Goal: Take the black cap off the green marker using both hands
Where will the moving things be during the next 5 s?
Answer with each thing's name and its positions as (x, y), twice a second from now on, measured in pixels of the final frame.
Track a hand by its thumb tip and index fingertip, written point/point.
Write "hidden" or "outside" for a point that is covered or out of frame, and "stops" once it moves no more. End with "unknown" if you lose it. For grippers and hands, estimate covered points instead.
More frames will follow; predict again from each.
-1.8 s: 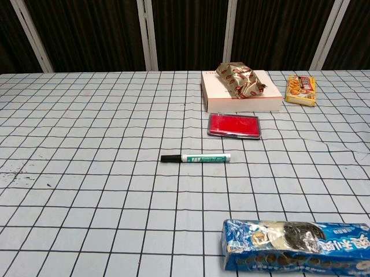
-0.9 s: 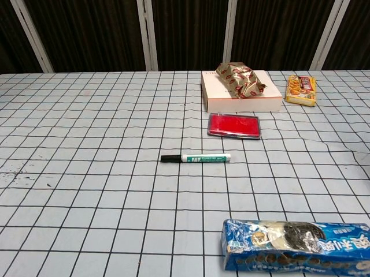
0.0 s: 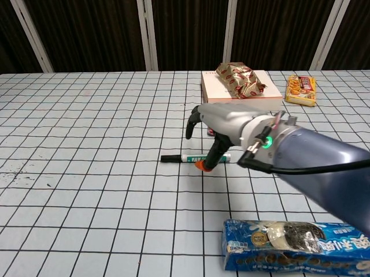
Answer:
green and white marker: (203, 158) (203, 158) (203, 158) (203, 158) (203, 159) (203, 160) (203, 160) (201, 159) (192, 146) (183, 124) (176, 98)
black marker cap: (171, 159) (171, 159) (171, 159) (171, 159) (171, 159) (171, 160) (171, 157) (169, 158) (157, 144) (142, 121) (127, 96)
right hand: (197, 164)/(188, 137) (196, 165)/(190, 144) (202, 163)/(197, 147) (208, 162)/(206, 150) (210, 163)/(208, 152) (208, 164)/(208, 154) (208, 165)/(209, 154) (206, 164)/(207, 154) (198, 152)/(199, 141) (190, 130)/(191, 118) (184, 106)/(186, 91)

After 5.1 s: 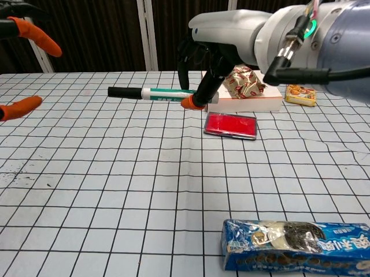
green and white marker: (175, 95) (171, 93) (167, 97) (171, 98) (175, 99) (172, 99) (173, 100) (176, 99) (176, 99) (175, 98) (175, 96)
black marker cap: (125, 93) (120, 89) (116, 94) (121, 95) (125, 96) stops
left hand: (40, 100)/(59, 54) (86, 100)/(97, 64) (110, 104)/(118, 78) (122, 106)/(126, 86) (120, 103)/(123, 85) (119, 103)/(121, 85) (119, 107)/(122, 89) (119, 106)/(120, 91) (118, 105)/(119, 90) (119, 106)/(120, 90) (118, 103)/(117, 90)
right hand: (183, 103)/(185, 88) (179, 101)/(182, 87) (176, 104)/(177, 89) (179, 106)/(182, 91) (182, 106)/(184, 92) (180, 107)/(183, 93) (182, 107)/(184, 93) (183, 106)/(186, 92) (184, 106)/(187, 92) (182, 105)/(185, 91) (182, 103)/(185, 89)

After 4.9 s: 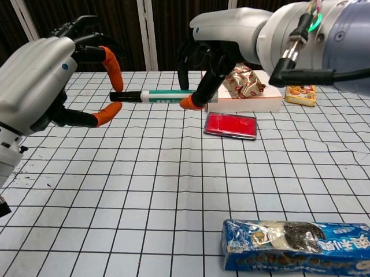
green and white marker: (175, 96) (177, 95) (179, 96) (182, 92) (179, 95) (178, 96) (179, 97) (179, 97) (182, 96) (195, 95) (213, 119)
black marker cap: (125, 97) (128, 93) (130, 100) (134, 93) (130, 97) (129, 98) (130, 100) (130, 103) (122, 99) (107, 93) (79, 110)
left hand: (120, 104)/(119, 90) (112, 99)/(109, 88) (112, 103)/(119, 78) (112, 112)/(120, 88) (117, 112)/(124, 89) (123, 111)/(129, 89) (129, 111)/(133, 92) (131, 112)/(133, 95) (123, 107)/(125, 92) (109, 101)/(109, 85) (81, 118)/(81, 103)
right hand: (182, 103)/(184, 89) (184, 102)/(188, 88) (186, 103)/(190, 88) (189, 98)/(193, 84) (187, 101)/(190, 86) (186, 102)/(188, 87) (187, 103)/(189, 88) (187, 103)/(190, 88) (191, 102)/(194, 88) (203, 101)/(206, 87) (220, 125)/(223, 112)

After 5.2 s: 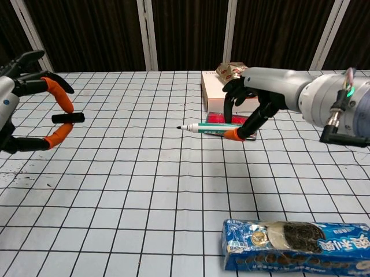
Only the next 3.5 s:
green and white marker: (219, 129) (214, 155) (210, 166) (212, 162) (215, 159) (213, 159) (199, 148) (199, 148)
black marker cap: (68, 118) (105, 139) (124, 157) (129, 148) (129, 142) stops
left hand: (70, 125)/(70, 111) (105, 145)/(107, 133) (123, 165)/(126, 150) (117, 161)/(128, 122) (87, 121)/(94, 69) outside outside outside
right hand: (225, 134)/(228, 122) (223, 161)/(226, 149) (219, 171)/(222, 160) (222, 167)/(225, 157) (223, 163)/(225, 153) (227, 156)/(220, 144) (249, 145)/(238, 108) (323, 111)/(312, 55)

